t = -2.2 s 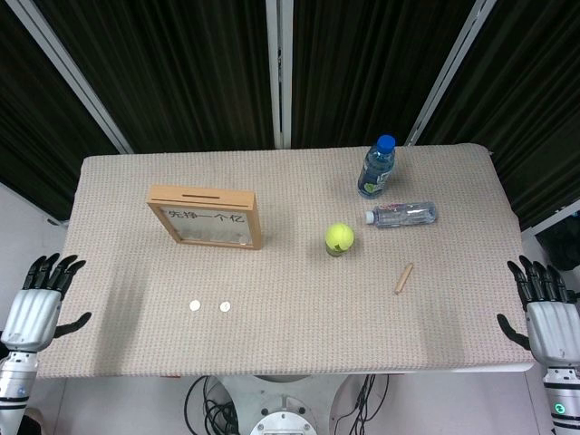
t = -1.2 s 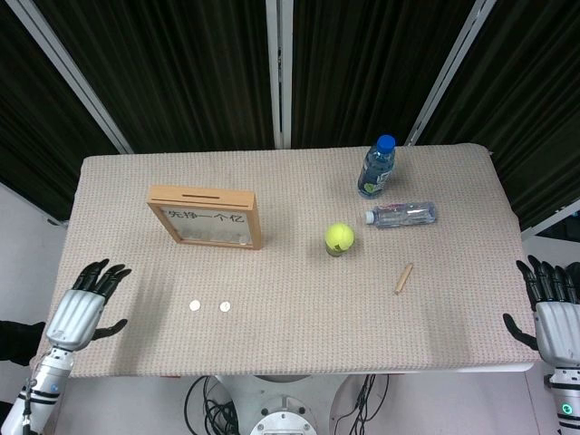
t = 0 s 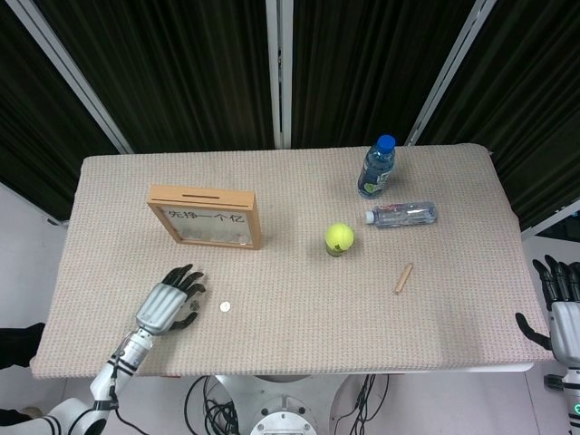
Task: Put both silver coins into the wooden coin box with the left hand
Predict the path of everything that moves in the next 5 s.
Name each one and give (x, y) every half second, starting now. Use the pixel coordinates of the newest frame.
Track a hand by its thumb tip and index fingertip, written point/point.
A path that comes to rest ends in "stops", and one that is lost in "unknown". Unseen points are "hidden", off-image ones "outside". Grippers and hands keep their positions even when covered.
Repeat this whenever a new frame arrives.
silver coin: (195, 305) (195, 305) (195, 305) (195, 305) (195, 305) (196, 305) (198, 302) (198, 297) (198, 296) (176, 285) (133, 239)
left robot hand: (196, 314)/(205, 290) (192, 314)/(198, 297) (193, 314)/(197, 301) (193, 313)/(196, 303) (192, 312)/(196, 303) (194, 309)/(197, 303) (196, 305)/(198, 299) (196, 299)/(196, 295) (196, 298)/(196, 294) (173, 288)/(173, 284) (130, 242)/(129, 237)

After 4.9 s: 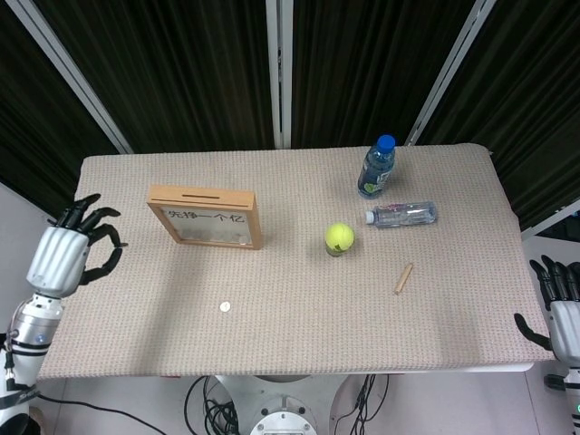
silver coin: (123, 246) (173, 211) (199, 193) (199, 197) hidden hidden hidden hidden hidden hidden hidden
left robot hand: (120, 249)/(119, 245) (170, 214)/(170, 208) (198, 194)/(198, 189) (197, 198)/(197, 193) (195, 196)/(208, 173) (179, 202)/(189, 170) (158, 268)/(165, 250) (184, 313)/(193, 295) (211, 316)/(221, 301) (216, 317)/(225, 303) (219, 317)/(227, 303)

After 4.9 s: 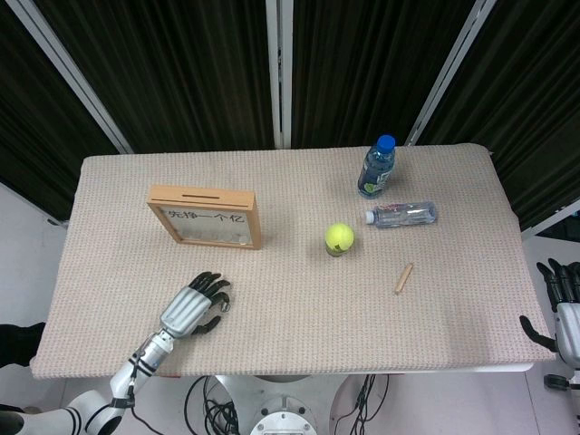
left robot hand: (219, 317)/(227, 303) (218, 315)/(227, 303) (218, 316)/(225, 305) (219, 315)/(226, 306) (221, 312)/(227, 306) (223, 310)/(228, 305) (224, 309)/(227, 305) (224, 310)/(227, 303) (224, 311)/(226, 304) (224, 308)/(225, 304) (215, 303)/(217, 299)

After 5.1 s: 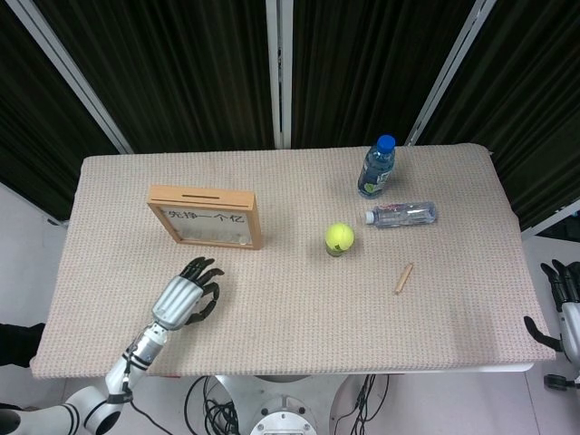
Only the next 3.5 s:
silver coin: (216, 300) (148, 264) (149, 211) (194, 201) (201, 197) (199, 194) (199, 195) hidden
left robot hand: (214, 302)/(216, 298) (145, 266)/(146, 262) (146, 213)/(147, 208) (193, 203)/(193, 198) (199, 198)/(200, 194) (196, 195)/(197, 191) (196, 197)/(197, 192) (197, 200)/(202, 175)
right robot hand: (526, 317)/(542, 264) (521, 314)/(537, 260) (513, 313)/(528, 259) (521, 313)/(536, 260) (522, 314)/(538, 261) (526, 314)/(542, 261) (523, 314)/(539, 261) (521, 314)/(536, 261)

